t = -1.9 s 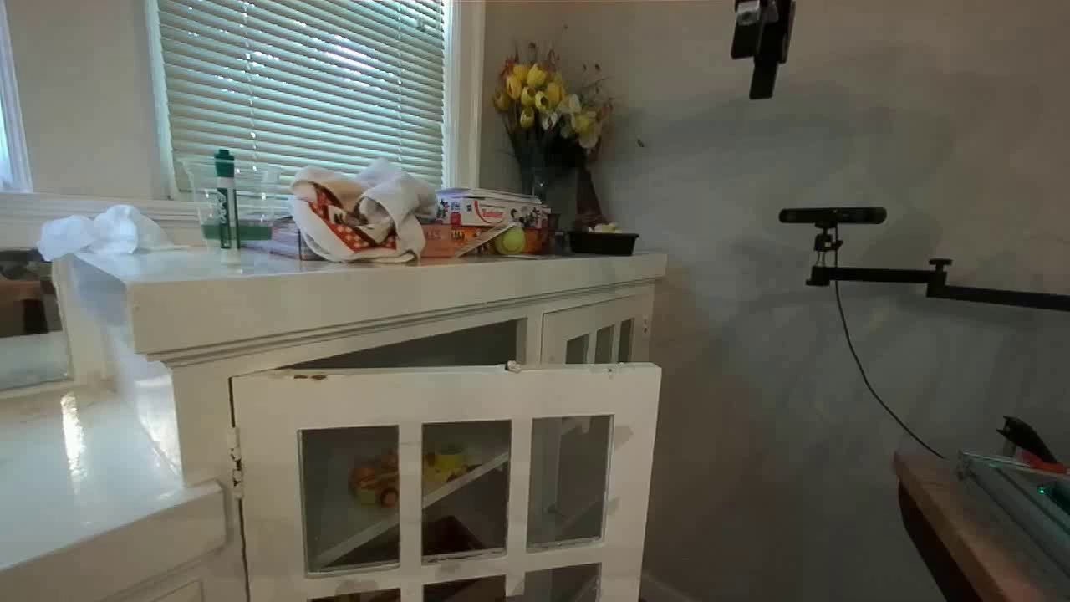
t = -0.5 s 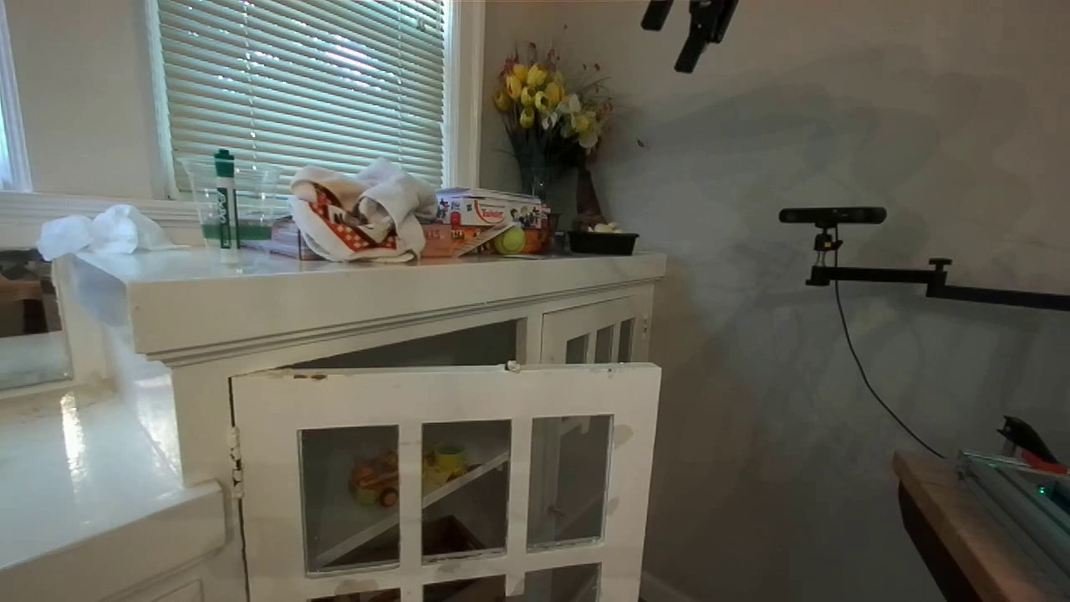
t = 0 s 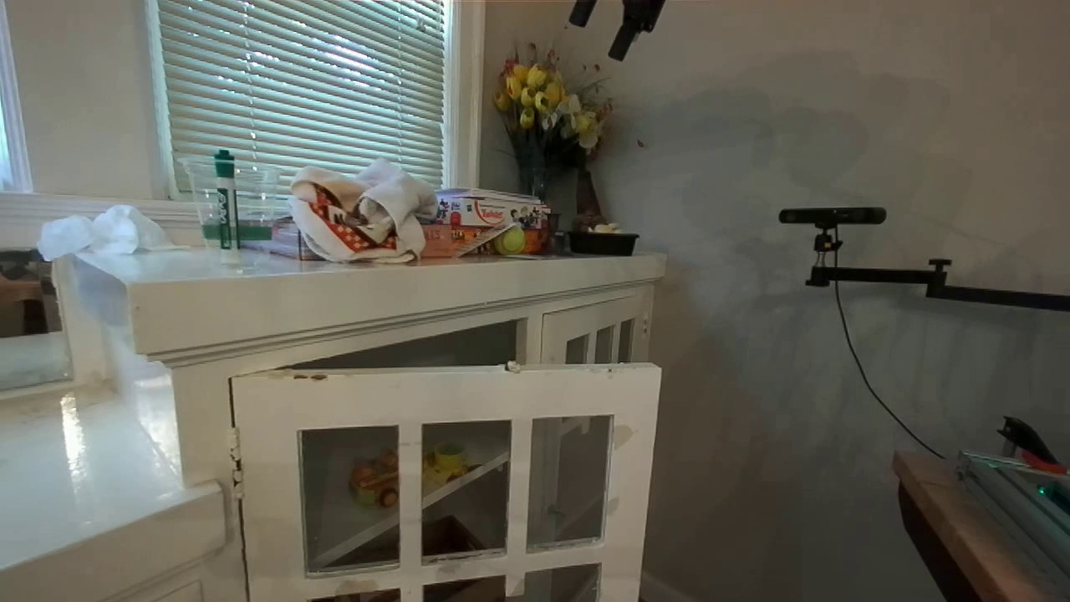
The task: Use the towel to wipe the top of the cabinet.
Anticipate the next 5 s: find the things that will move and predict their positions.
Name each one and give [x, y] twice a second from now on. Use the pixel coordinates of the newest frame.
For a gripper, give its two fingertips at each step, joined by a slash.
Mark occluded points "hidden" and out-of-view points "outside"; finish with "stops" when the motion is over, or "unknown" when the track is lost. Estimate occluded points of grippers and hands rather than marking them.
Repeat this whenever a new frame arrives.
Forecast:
gripper: [613, 58]/[576, 28] [557, 49]/[516, 23] [540, 49]/[498, 24] [540, 49]/[498, 25] [544, 80]/[513, 62] [509, 77]/[488, 61] [453, 76]/[431, 60] [417, 97]/[389, 84] [413, 134]/[384, 125] [411, 161]/[382, 155] [408, 185]/[379, 182]

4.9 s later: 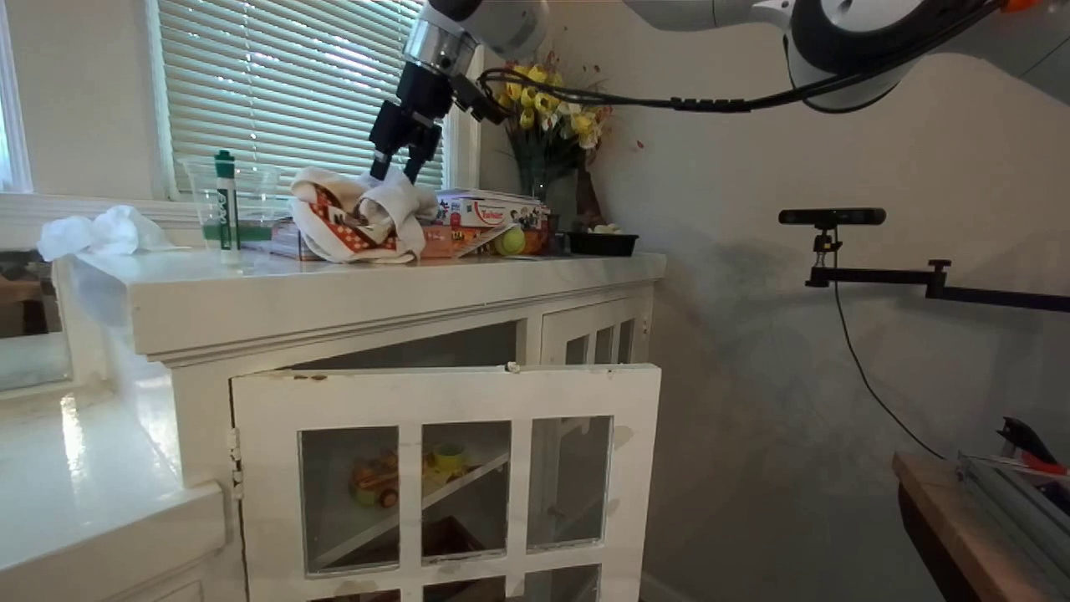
white patterned towel: [368, 214] [368, 215] [368, 217] [368, 216] [375, 209] [416, 183] [436, 187] [441, 234] [441, 273] [437, 284] [439, 286]
gripper: [408, 183]/[379, 179] [407, 194]/[378, 190] [401, 203]/[378, 201] [392, 203]/[385, 202] [393, 182]/[388, 181] [418, 87]/[413, 83] [443, 106]/[437, 102] [448, 169]/[443, 166] [437, 208]/[432, 205] [421, 235]/[416, 233] [419, 244]/[414, 242]

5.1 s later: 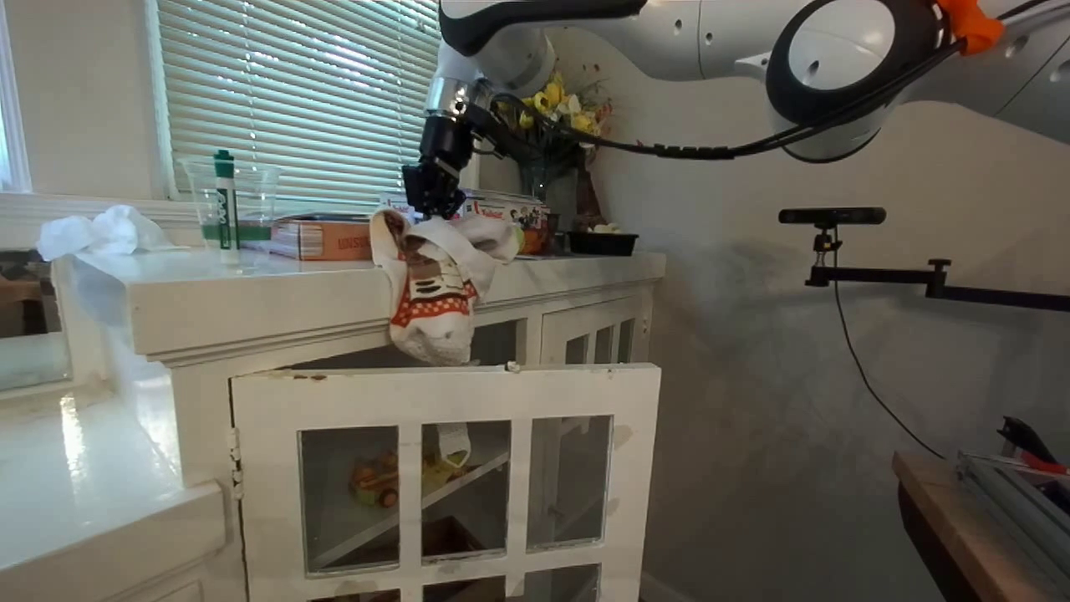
white patterned towel: [440, 286] [461, 286] [487, 283] [472, 284] [420, 288] [423, 289] [463, 286] [427, 289] [414, 291] [435, 290] [444, 287]
gripper: [427, 245]/[422, 243] [455, 250]/[449, 248] [486, 251]/[480, 249] [462, 249]/[456, 247] [391, 247]/[385, 245] [421, 250]/[415, 248] [463, 251]/[458, 249] [427, 249]/[421, 247] [382, 249]/[376, 247] [434, 249]/[428, 248] [434, 249]/[428, 247]

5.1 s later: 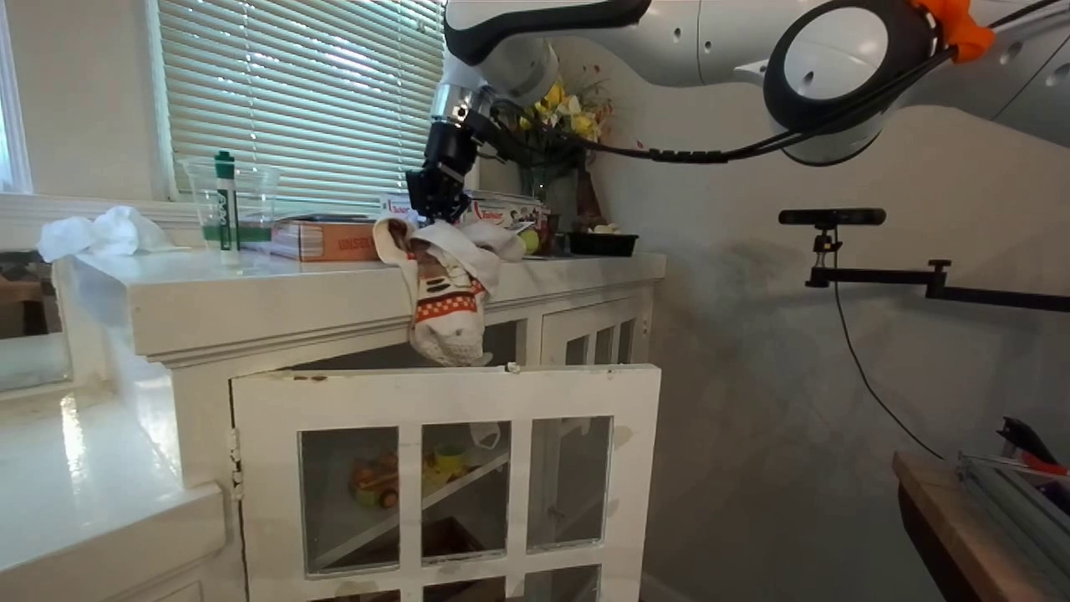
white patterned towel: [446, 286] [448, 237] [443, 182] [416, 129] [371, 120] [354, 156] [354, 173] stops
gripper: [431, 246]/[426, 245] [422, 188]/[417, 186] [433, 111]/[429, 110] [418, 41]/[414, 42] [379, 42]/[375, 43] [358, 115]/[353, 115] [402, 120]/[382, 117] [419, 43]/[391, 25] [362, 45]/[317, 12] [358, 49]/[312, 16] outside

